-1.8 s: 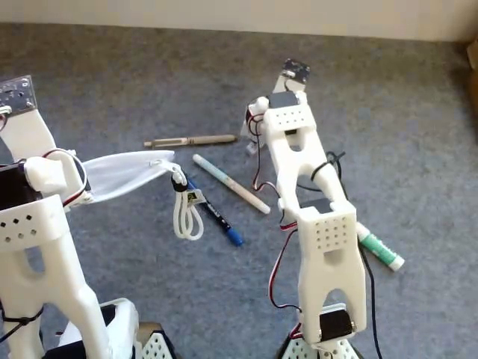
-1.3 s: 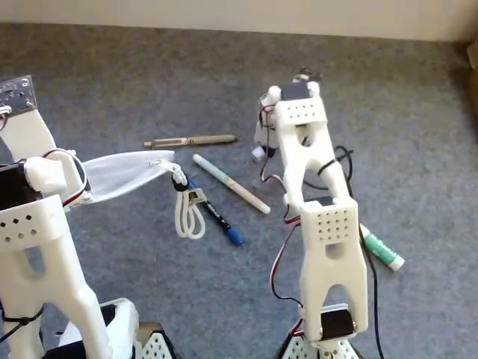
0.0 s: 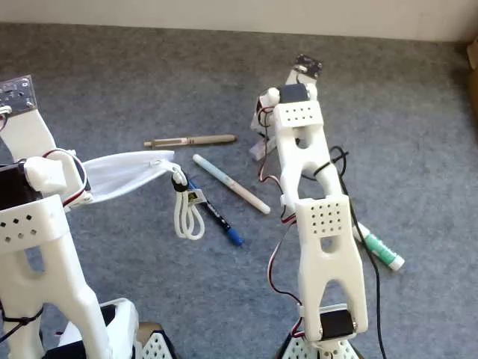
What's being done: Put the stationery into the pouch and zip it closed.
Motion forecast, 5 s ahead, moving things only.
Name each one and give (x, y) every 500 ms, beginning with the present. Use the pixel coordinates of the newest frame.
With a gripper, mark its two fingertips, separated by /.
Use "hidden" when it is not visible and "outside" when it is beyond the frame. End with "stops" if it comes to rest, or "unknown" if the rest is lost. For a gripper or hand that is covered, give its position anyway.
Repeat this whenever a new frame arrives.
white mesh zipper pouch: (123, 176) (123, 176) (123, 176) (123, 176) (123, 179) (122, 178) (127, 172) (140, 166) (136, 159) (135, 157) (138, 163)
pale lilac eraser: (267, 147) (270, 159) (269, 158) (268, 159) (270, 164) (270, 164) (272, 159) (275, 148) (274, 137) (270, 144) (254, 146)
left gripper: (78, 183)/(81, 177) (78, 183)/(81, 177) (78, 183)/(81, 177) (78, 184)/(81, 178) (77, 186)/(80, 180) (77, 186)/(80, 180) (82, 180)/(85, 174) (94, 173)/(97, 167) (91, 168)/(94, 162) (91, 167)/(94, 161) (93, 170)/(96, 164)
right gripper: (268, 137)/(282, 151) (269, 153)/(284, 164) (275, 146)/(290, 155) (267, 149)/(281, 161) (269, 155)/(282, 163) (268, 154)/(281, 160) (268, 149)/(282, 153) (272, 137)/(285, 141) (271, 123)/(285, 126) (267, 123)/(284, 125) (250, 127)/(270, 123)

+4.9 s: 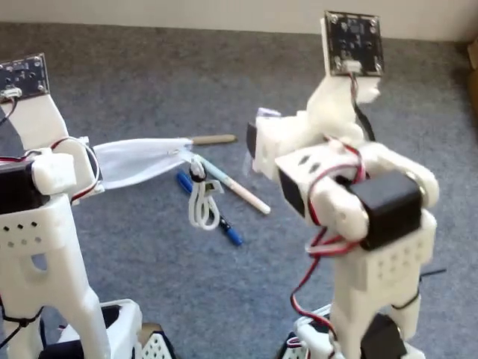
white mesh zipper pouch: (137, 162) (141, 169) (142, 173) (142, 170) (138, 151) (137, 144) (137, 144) (138, 144) (139, 145) (133, 144) (115, 145)
pale lilac eraser: (258, 144) (235, 156) (195, 144) (172, 136) (159, 140) (146, 136) (133, 126) (133, 132) (135, 139) hidden hidden
left gripper: (92, 169)/(95, 163) (96, 176)/(99, 170) (98, 179)/(101, 173) (98, 175)/(101, 169) (95, 155)/(98, 149) (94, 147)/(97, 141) (94, 147)/(97, 141) (94, 147)/(97, 141) (95, 147)/(98, 141) (90, 147)/(93, 141) (72, 150)/(75, 144)
right gripper: (255, 123)/(276, 120) (227, 141)/(249, 134) (186, 131)/(207, 119) (162, 125)/(183, 111) (150, 130)/(170, 115) (135, 127)/(155, 111) (119, 117)/(138, 102) (119, 125)/(137, 111) (121, 131)/(137, 114) (135, 136)/(152, 119) (171, 144)/(188, 132)

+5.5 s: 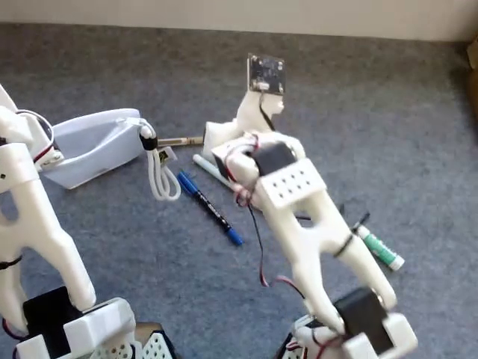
beige pen: (191, 141) (191, 141) (191, 141) (191, 141) (190, 146) (196, 151) (196, 159) (196, 159) (198, 160) (200, 159) (208, 165)
right gripper: (213, 153)/(229, 147) (209, 140)/(225, 150) (205, 138)/(217, 154) (205, 136)/(217, 153) (211, 142)/(216, 152) (212, 129)/(222, 140) (211, 152)/(221, 168) (214, 153)/(223, 168) (224, 153)/(232, 168) (232, 151)/(237, 162) (235, 153)/(239, 161)

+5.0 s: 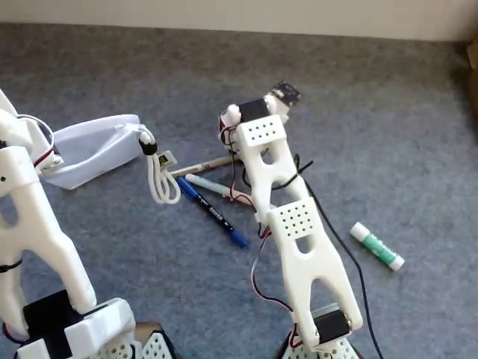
beige pen: (208, 165) (212, 156) (208, 143) (207, 124) (205, 122) (194, 133) (178, 140) (127, 70) (109, 79) (99, 103) (104, 131)
right gripper: (235, 153)/(239, 161) (230, 135)/(237, 143) (220, 115)/(228, 120) (214, 93)/(223, 96) (210, 82)/(222, 82) (197, 87)/(212, 84) (178, 96)/(196, 90) (131, 28)/(155, 21) (108, 37)/(127, 29) (90, 64)/(108, 55) (98, 109)/(113, 101)

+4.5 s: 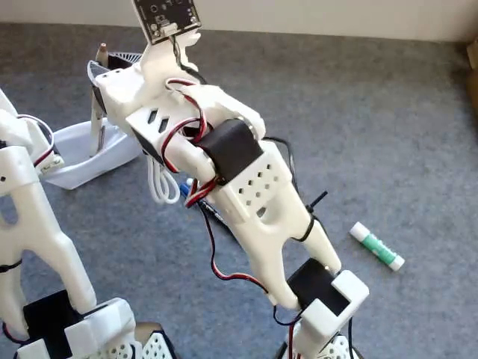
white mesh zipper pouch: (93, 150) (93, 152) (93, 151) (93, 151) (94, 151) (94, 152) (91, 152) (84, 153) stops
beige pen: (99, 103) (104, 131) (106, 148) hidden hidden hidden hidden hidden hidden hidden hidden
left gripper: (51, 159)/(54, 153) (51, 159)/(54, 153) (51, 159)/(54, 153) (51, 159)/(54, 153) (51, 159)/(54, 153) (51, 159)/(54, 153) (48, 159)/(51, 153) (40, 161)/(43, 155) stops
right gripper: (90, 64)/(108, 55) (98, 109)/(113, 101) (102, 140)/(119, 127) (132, 163)/(150, 148) (163, 178)/(182, 164) (207, 189)/(227, 178) (240, 206)/(261, 196) (271, 225)/(293, 215) (306, 235)/(329, 223) (329, 242)/(351, 229) (343, 246)/(366, 230)

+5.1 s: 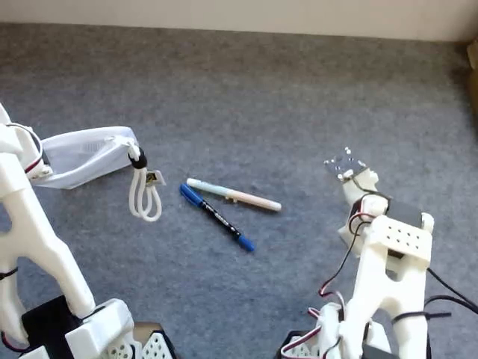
green and white glue stick: hidden hidden hidden hidden (346, 252) (327, 237) (301, 225) (268, 214) (199, 186) (139, 177) (107, 151)
right gripper: (346, 247)/(368, 230) (350, 252)/(370, 235) (344, 250)/(364, 235) (338, 248)/(357, 236) (330, 242)/(348, 233) (312, 224)/(332, 216) (286, 207)/(306, 202) (246, 198)/(267, 188) (171, 182)/(194, 165) (106, 171)/(132, 150) (76, 144)/(100, 124)

